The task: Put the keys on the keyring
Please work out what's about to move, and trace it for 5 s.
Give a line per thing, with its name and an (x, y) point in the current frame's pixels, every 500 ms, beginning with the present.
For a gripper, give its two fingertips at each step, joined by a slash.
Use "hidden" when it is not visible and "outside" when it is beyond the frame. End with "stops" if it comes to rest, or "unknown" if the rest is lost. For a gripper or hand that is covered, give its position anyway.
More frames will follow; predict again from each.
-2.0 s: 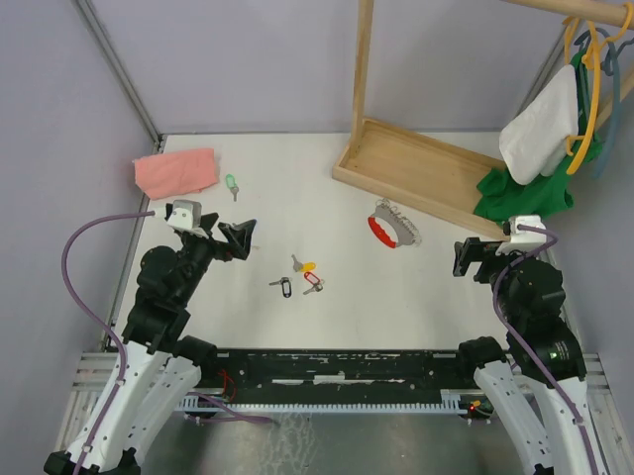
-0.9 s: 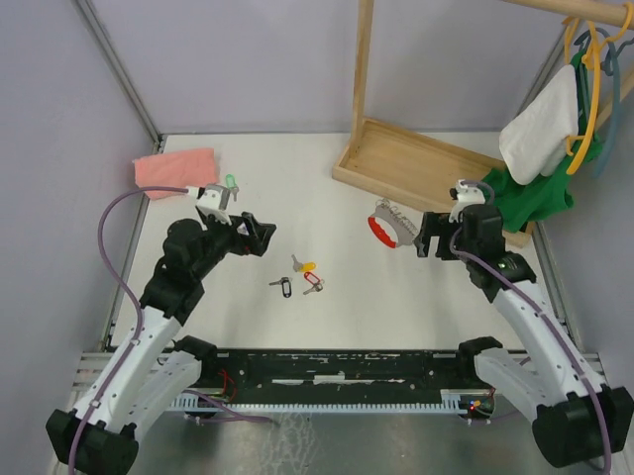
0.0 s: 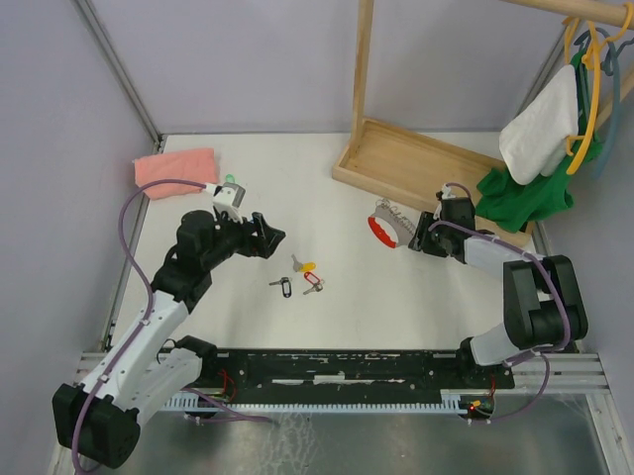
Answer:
grey keyring holder with red handle: (393, 225) (392, 225) (391, 225) (387, 225) (381, 225) (379, 225) (379, 225) (369, 232) stops
robot's left gripper: (259, 226)/(283, 232) (262, 228)/(284, 234) (263, 229)/(286, 235) (267, 231)/(288, 237) (272, 234)/(292, 240) (292, 244)/(309, 247) (326, 257)/(340, 259) (333, 258)/(345, 259) (344, 249)/(352, 250) (354, 235)/(361, 235) (355, 243)/(361, 243)
robot's right gripper: (411, 245)/(424, 248) (408, 240)/(418, 243) (407, 239)/(418, 242) (402, 239)/(410, 240) (389, 241)/(397, 242) (383, 233)/(394, 232) (384, 242)/(394, 241) (367, 254)/(376, 253) (368, 259)/(377, 259) (367, 264)/(376, 266) (370, 259)/(374, 260)

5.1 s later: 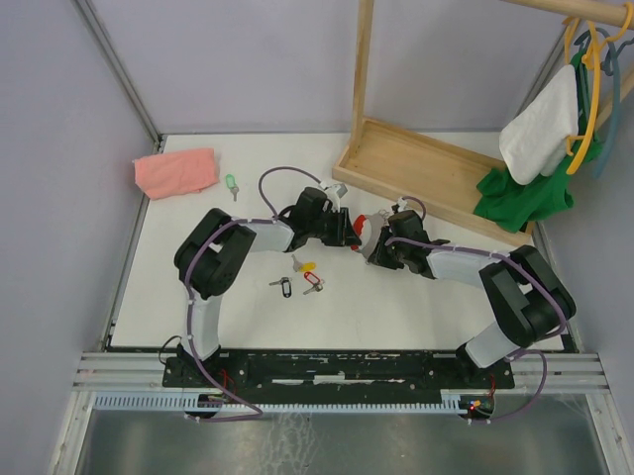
grey keyring holder with red handle: (371, 234) (370, 238) (369, 240) (361, 257) (347, 254) (336, 253) (337, 260) (336, 261) (338, 258) (335, 261) (342, 258)
robot's left gripper: (355, 243)/(361, 244) (349, 250)/(356, 251) (350, 235)/(358, 238) (343, 224)/(352, 231) (331, 222)/(336, 233) (334, 229)/(337, 238) (334, 234)/(334, 240) (334, 236)/(334, 243) (334, 234)/(335, 241) (336, 235)/(336, 240) (340, 239)/(340, 239)
robot's right gripper: (371, 259)/(374, 260) (378, 258)/(378, 258) (376, 242)/(376, 242) (364, 228)/(364, 228) (347, 227)/(347, 227) (342, 230)/(342, 230) (340, 234)/(340, 234) (340, 234)/(340, 234) (338, 233)/(338, 233) (337, 236)/(337, 236) (342, 240)/(342, 238)

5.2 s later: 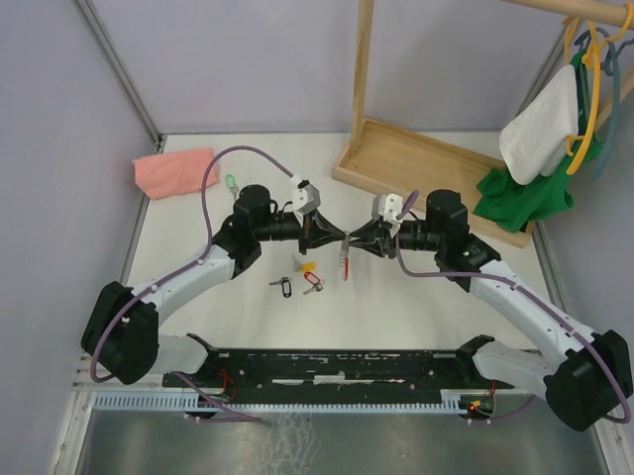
grey keyring holder with red handle: (345, 257) (341, 252) (341, 256) (341, 258) (341, 259) (342, 259) (342, 264) (343, 255) (342, 247) (336, 250) (330, 253)
robot's left gripper: (344, 234)/(344, 234) (343, 236)/(343, 236) (340, 240)/(340, 240) (340, 241)/(340, 241) (341, 242)/(341, 242) (341, 243)/(341, 243) (338, 244)/(339, 246) (325, 229)/(329, 238) (330, 225)/(333, 236) (329, 221)/(331, 229) (333, 225)/(334, 232)
robot's right gripper: (349, 243)/(350, 235) (358, 249)/(360, 236) (352, 245)/(353, 234) (349, 246)/(349, 237) (346, 244)/(346, 238) (345, 240)/(345, 239) (345, 242)/(345, 242) (345, 232)/(345, 232) (344, 220)/(344, 220) (342, 222)/(342, 222) (336, 231)/(336, 231)

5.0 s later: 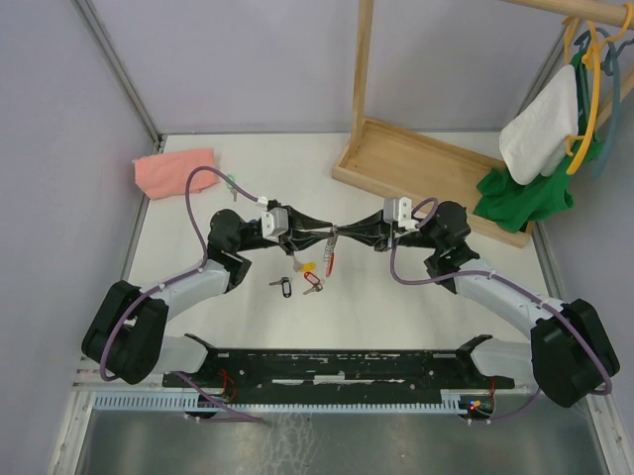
grey keyring holder with red handle: (330, 253) (333, 255) (333, 256) (331, 258) (333, 261) (335, 265) (334, 268) (334, 270) (334, 269) (335, 267) (339, 266)
robot's left gripper: (333, 225)/(334, 232) (333, 230)/(333, 234) (332, 234)/(333, 240) (333, 238)/(333, 238) (330, 242)/(330, 242) (333, 248)/(333, 248) (335, 251)/(335, 251) (335, 252)/(335, 252) (335, 254)/(335, 254) (334, 249)/(335, 252) (317, 227)/(324, 237)
robot's right gripper: (337, 230)/(337, 230) (335, 233)/(335, 233) (336, 233)/(336, 233) (335, 235)/(335, 235) (338, 246)/(339, 235) (341, 250)/(340, 240) (339, 254)/(338, 247) (338, 255)/(338, 251) (338, 254)/(338, 253) (338, 250)/(338, 250) (346, 248)/(346, 248)

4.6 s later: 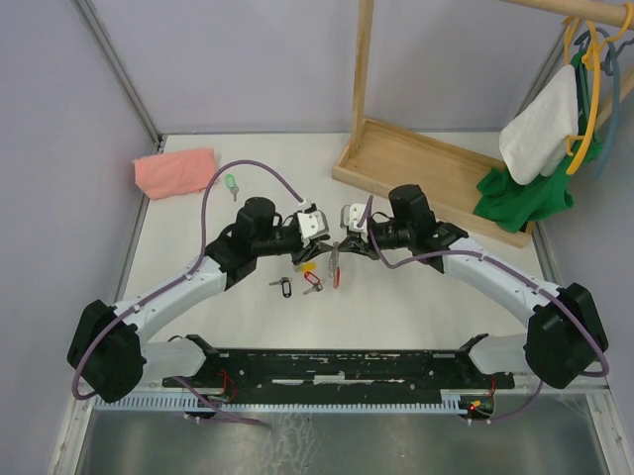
grey keyring holder with red handle: (335, 266) (341, 265) (346, 265) (350, 266) (352, 267) (353, 267) (352, 267) (352, 268) (352, 269) (349, 267) (353, 264)
key with yellow tag: (303, 264) (303, 264) (303, 264) (303, 264) (303, 264) (303, 264) (303, 264) (303, 263) (304, 257) (311, 243) (311, 248)
robot's left gripper: (331, 239)/(333, 247) (306, 228)/(317, 236) (287, 254)/(301, 258) (293, 269)/(306, 273) (294, 270)/(299, 272) (295, 265)/(298, 266) (294, 268)/(297, 269) (296, 271)/(297, 271) (297, 269)/(297, 269) (306, 239)/(306, 239) (311, 244)/(311, 244)
robot's right gripper: (339, 248)/(339, 248) (348, 248)/(348, 248) (352, 246)/(352, 246) (353, 247)/(353, 247) (354, 248)/(354, 248) (355, 249)/(355, 249) (355, 250)/(355, 250) (355, 250)/(355, 250) (355, 250)/(355, 250) (352, 252)/(352, 252) (355, 245)/(355, 245)

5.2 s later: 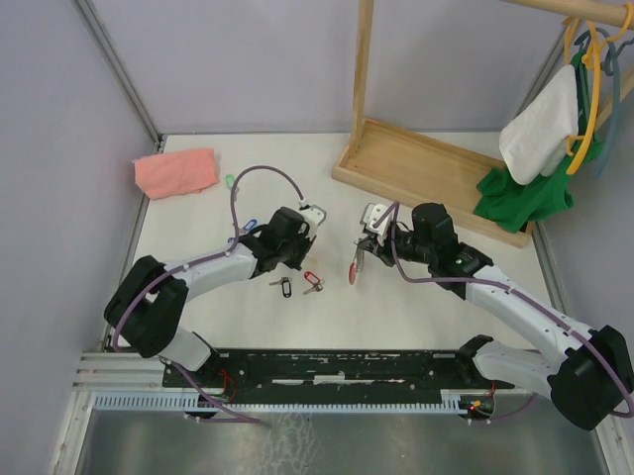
grey keyring holder with red handle: (357, 263) (356, 263) (355, 263) (355, 263) (356, 263) (355, 263) (355, 263) (354, 265) (349, 265) (346, 266) (343, 269)
key with yellow tag: (308, 255) (308, 255) (308, 255) (308, 255) (308, 255) (307, 255) (306, 254) (305, 238) (316, 239) (325, 248) (331, 256)
robot's left gripper: (303, 256)/(303, 256) (301, 260)/(303, 261) (295, 260)/(304, 264) (300, 257)/(306, 259) (302, 257)/(305, 258) (303, 258)/(304, 259) (302, 257)/(302, 257) (304, 224)/(304, 224) (315, 232)/(315, 232) (323, 240)/(323, 240) (332, 252)/(332, 252)
robot's right gripper: (359, 244)/(359, 244) (360, 244)/(360, 244) (360, 244)/(360, 244) (359, 245)/(359, 245) (359, 245)/(359, 245) (359, 245)/(359, 245) (358, 246)/(358, 246) (358, 245)/(358, 245) (352, 246)/(352, 246) (348, 249)/(348, 249) (344, 251)/(344, 251)

